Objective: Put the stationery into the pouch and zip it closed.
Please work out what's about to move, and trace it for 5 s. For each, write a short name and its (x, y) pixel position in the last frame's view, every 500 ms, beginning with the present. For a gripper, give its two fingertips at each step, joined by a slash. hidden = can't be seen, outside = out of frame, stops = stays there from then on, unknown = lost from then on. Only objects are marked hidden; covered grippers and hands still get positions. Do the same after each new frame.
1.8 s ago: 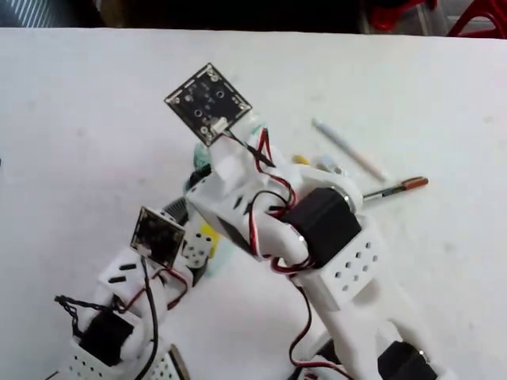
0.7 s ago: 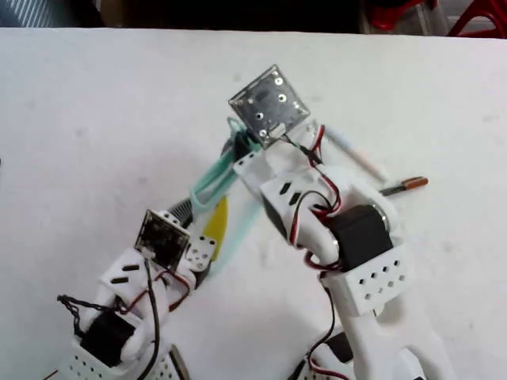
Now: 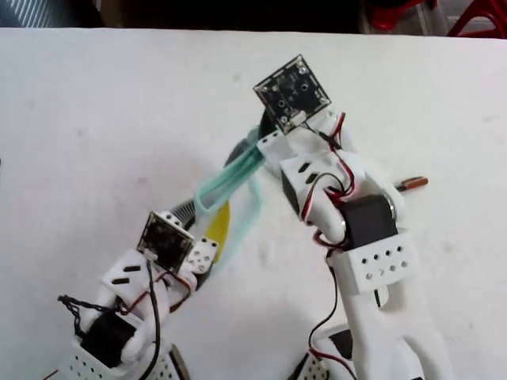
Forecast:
teal mesh zipper pouch: (231, 193) (227, 194) (230, 192) (233, 194) (232, 194) (231, 194) (223, 192) stops
brown-capped pen: (385, 192) (385, 192) (385, 192) (385, 192) (385, 192) (385, 192) (385, 192) (386, 195) (390, 201) (392, 204) (399, 197)
left gripper: (217, 192)/(229, 199) (215, 192)/(227, 199) (210, 192)/(239, 202) (208, 191)/(242, 205) (207, 190)/(244, 206) (205, 189)/(244, 206) (199, 188)/(231, 201) stops
right gripper: (265, 112)/(273, 110) (253, 135)/(261, 131) (240, 135)/(247, 133) (248, 133)/(256, 131) (246, 133)/(262, 127) (262, 137)/(286, 129) (351, 160)/(379, 156) (404, 177)/(432, 178) (405, 184)/(426, 191) (405, 188)/(419, 196) (416, 178)/(425, 184)

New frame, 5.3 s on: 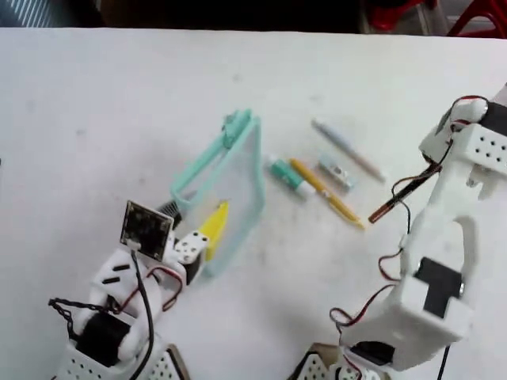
brown-capped pen: (410, 188) (372, 157) (330, 151) (250, 112) (192, 85) (193, 108) (189, 169) hidden hidden hidden hidden
right gripper: (431, 164)/(440, 169) (374, 119)/(388, 120) (321, 107)/(343, 107) (233, 74)/(256, 65) (179, 46)/(204, 39) (176, 74)/(197, 65) (171, 153)/(192, 140) (220, 149)/(260, 131) (269, 145)/(328, 121) (302, 148)/(358, 129) (323, 157)/(364, 147)

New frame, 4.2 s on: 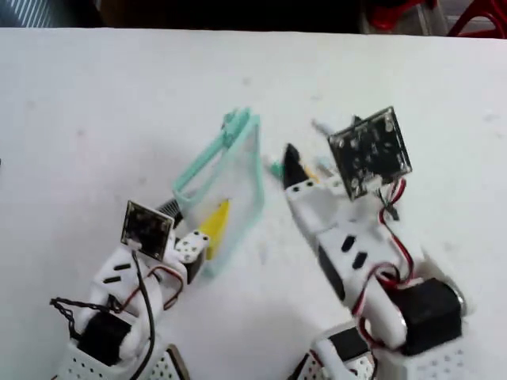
right gripper: (289, 143)/(355, 117) (310, 152)/(360, 136) (332, 160)/(366, 155) (349, 167)/(369, 170) (349, 166)/(363, 168) (349, 165)/(357, 167) (346, 160)/(359, 160) (342, 153)/(366, 150) (340, 147)/(367, 143) (341, 145)/(359, 141) (345, 136)/(355, 133)

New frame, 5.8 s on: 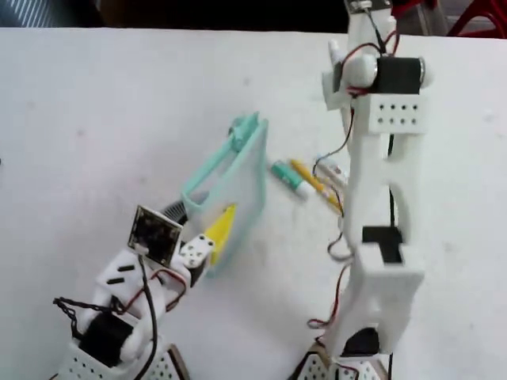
pale blue and white pen: (343, 103) (336, 121) (326, 140) (330, 135) (287, 127) (233, 118) (180, 109) (177, 137) (204, 140) (221, 151) hidden
right gripper: (337, 97)/(349, 94) (328, 116)/(343, 113) (315, 135)/(332, 132) (316, 137)/(335, 133) (274, 131)/(293, 124) (222, 123)/(240, 114) (170, 115)/(187, 103) (168, 139)/(182, 126) (194, 142)/(209, 129) (209, 152)/(225, 138) (214, 154)/(241, 126)

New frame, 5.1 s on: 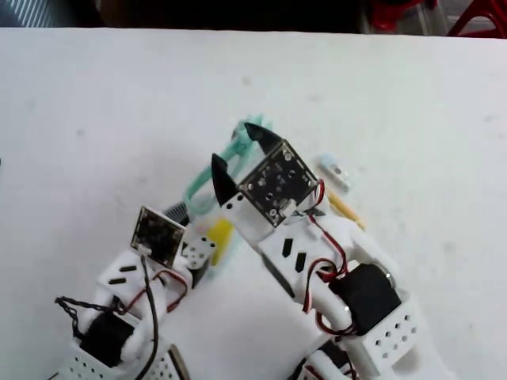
right gripper: (214, 154)/(245, 123) (276, 118)/(314, 96) (323, 169)/(360, 157) (331, 197)/(364, 190) (329, 203)/(360, 197) (334, 203)/(360, 197) (334, 203)/(355, 196) (324, 202)/(343, 195) (322, 197)/(338, 192) (320, 193)/(332, 189) (325, 189)/(336, 187)

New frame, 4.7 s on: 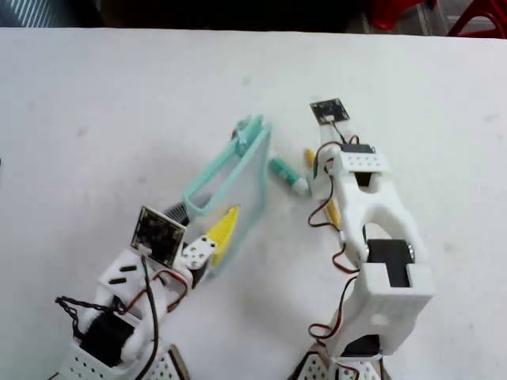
yellow pen: (326, 196) (335, 188) (344, 180) (353, 173) (360, 165) (368, 158) (433, 214) (505, 231) (428, 71) (355, 94) (281, 116)
right gripper: (319, 191)/(330, 188) (329, 187)/(340, 186) (338, 184)/(350, 185) (347, 178)/(359, 179) (353, 167)/(368, 168) (360, 156)/(377, 157) (407, 206)/(444, 218) (502, 247)/(505, 236) (391, 83)/(425, 85) (328, 103)/(356, 103) (264, 123)/(286, 121)

